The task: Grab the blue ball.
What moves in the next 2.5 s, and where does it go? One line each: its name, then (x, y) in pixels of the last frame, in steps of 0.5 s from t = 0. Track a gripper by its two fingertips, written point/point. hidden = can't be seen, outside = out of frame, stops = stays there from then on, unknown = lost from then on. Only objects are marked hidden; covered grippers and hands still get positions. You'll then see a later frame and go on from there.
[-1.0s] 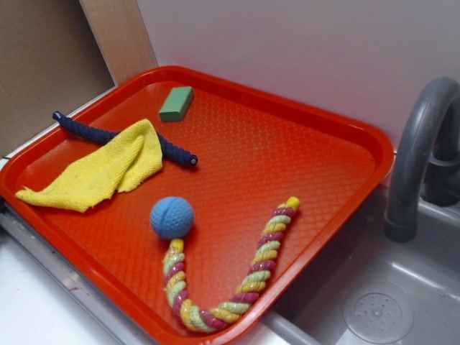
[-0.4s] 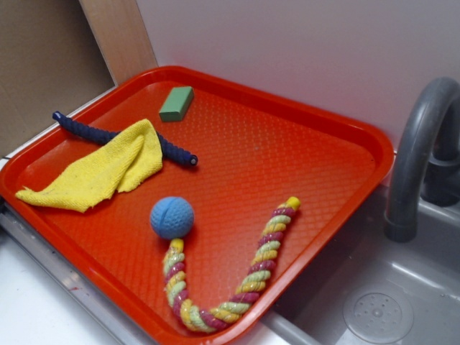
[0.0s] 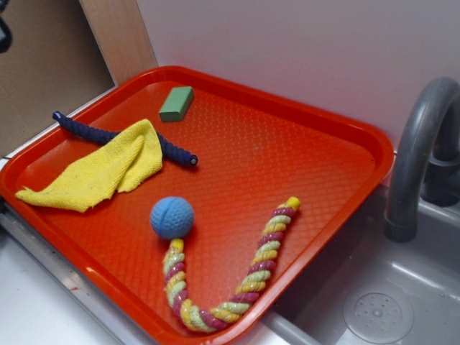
blue dimpled ball: (172, 218) (172, 218) (172, 218) (174, 220) (172, 211) (142, 128)
robot's right gripper: outside/(2, 53) (69, 121)/(100, 138) (129, 191)/(167, 215) (171, 231)/(207, 261) (174, 229)/(202, 252) (147, 131)/(167, 139)

